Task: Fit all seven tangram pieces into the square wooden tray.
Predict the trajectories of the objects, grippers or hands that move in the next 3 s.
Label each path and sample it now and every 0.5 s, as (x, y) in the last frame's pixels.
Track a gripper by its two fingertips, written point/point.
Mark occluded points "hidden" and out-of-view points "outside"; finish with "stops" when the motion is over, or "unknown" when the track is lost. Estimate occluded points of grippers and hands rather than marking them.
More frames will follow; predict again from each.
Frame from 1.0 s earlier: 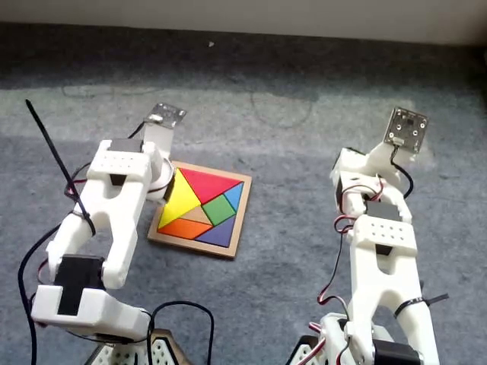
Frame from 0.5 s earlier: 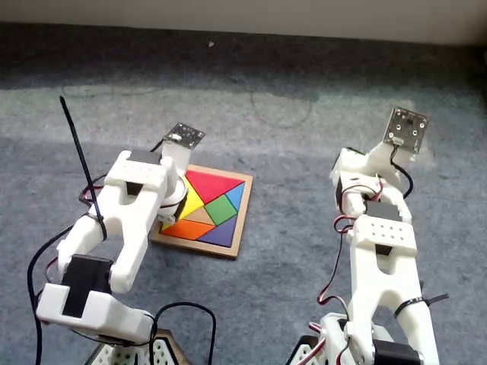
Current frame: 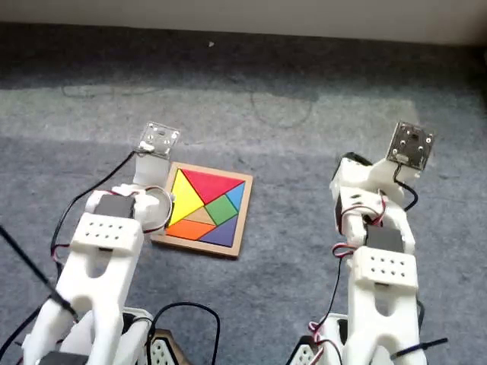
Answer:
left gripper: (148, 231)/(140, 230) (143, 240)/(135, 239) (138, 248)/(131, 247) (134, 256)/(126, 256) (129, 282)/(121, 282) (129, 295)/(122, 295) (129, 295)/(122, 295)
right gripper: (343, 194)/(349, 199) (336, 213)/(342, 218) (329, 231)/(335, 237) (322, 250)/(327, 256) (320, 281)/(326, 286) (320, 293)/(326, 297) (320, 293)/(326, 297)

